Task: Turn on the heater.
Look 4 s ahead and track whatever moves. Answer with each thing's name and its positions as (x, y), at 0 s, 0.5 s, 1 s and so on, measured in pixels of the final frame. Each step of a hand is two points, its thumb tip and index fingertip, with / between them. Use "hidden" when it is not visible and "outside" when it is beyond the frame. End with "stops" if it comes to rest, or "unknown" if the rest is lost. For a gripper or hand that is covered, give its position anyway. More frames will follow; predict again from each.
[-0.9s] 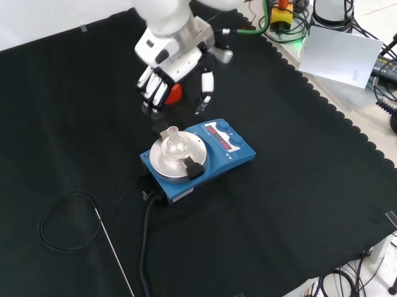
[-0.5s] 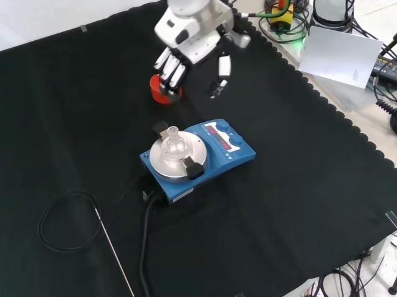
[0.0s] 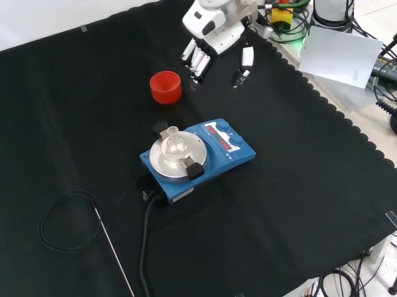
white and black robot hand: (235, 87)/(194, 87) (247, 88)/(210, 92) (253, 93)/(221, 104) (261, 103)/(227, 119) (264, 112)/(231, 132) (263, 114)/(231, 135) stops

